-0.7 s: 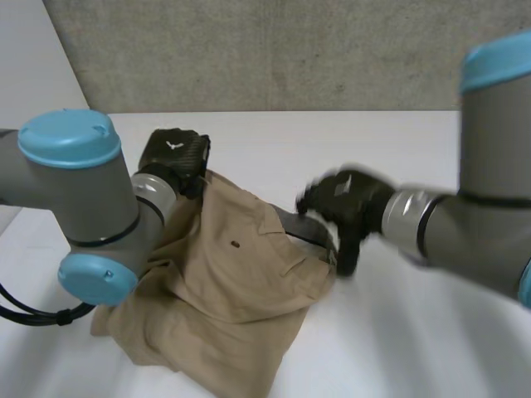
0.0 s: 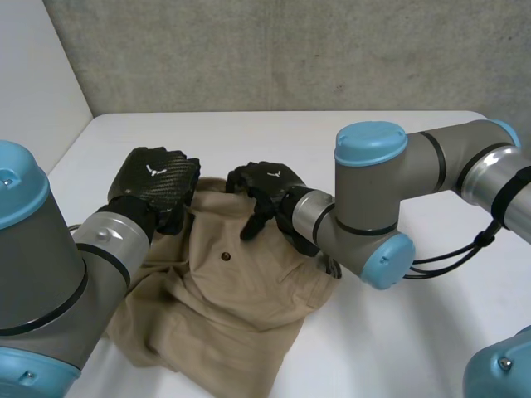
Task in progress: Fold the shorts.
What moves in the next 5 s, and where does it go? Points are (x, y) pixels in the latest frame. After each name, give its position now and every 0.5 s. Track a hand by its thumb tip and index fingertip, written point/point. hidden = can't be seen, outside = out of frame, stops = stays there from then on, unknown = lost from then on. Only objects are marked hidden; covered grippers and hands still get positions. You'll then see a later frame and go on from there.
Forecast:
khaki shorts: (221, 287) (237, 227) (253, 167) (254, 190) (255, 213) (255, 216) (255, 215) (253, 256) (257, 281) stops
left black robot hand: (180, 222)/(194, 189) (196, 204)/(210, 170) (212, 187)/(227, 151) (194, 216)/(212, 178) (176, 245)/(197, 206) (181, 260)/(200, 228) (178, 248)/(192, 224) (166, 334)/(178, 311) (158, 341)/(175, 315) (156, 299)/(176, 270) (155, 302)/(174, 274)
right black robot hand: (245, 237)/(230, 192) (282, 197)/(265, 157) (320, 158)/(300, 122) (338, 217)/(318, 187) (355, 277)/(336, 253) (353, 284)/(334, 262) (353, 283)/(335, 261) (373, 311)/(350, 289) (375, 310)/(349, 289) (374, 308)/(348, 284) (390, 334)/(361, 305)

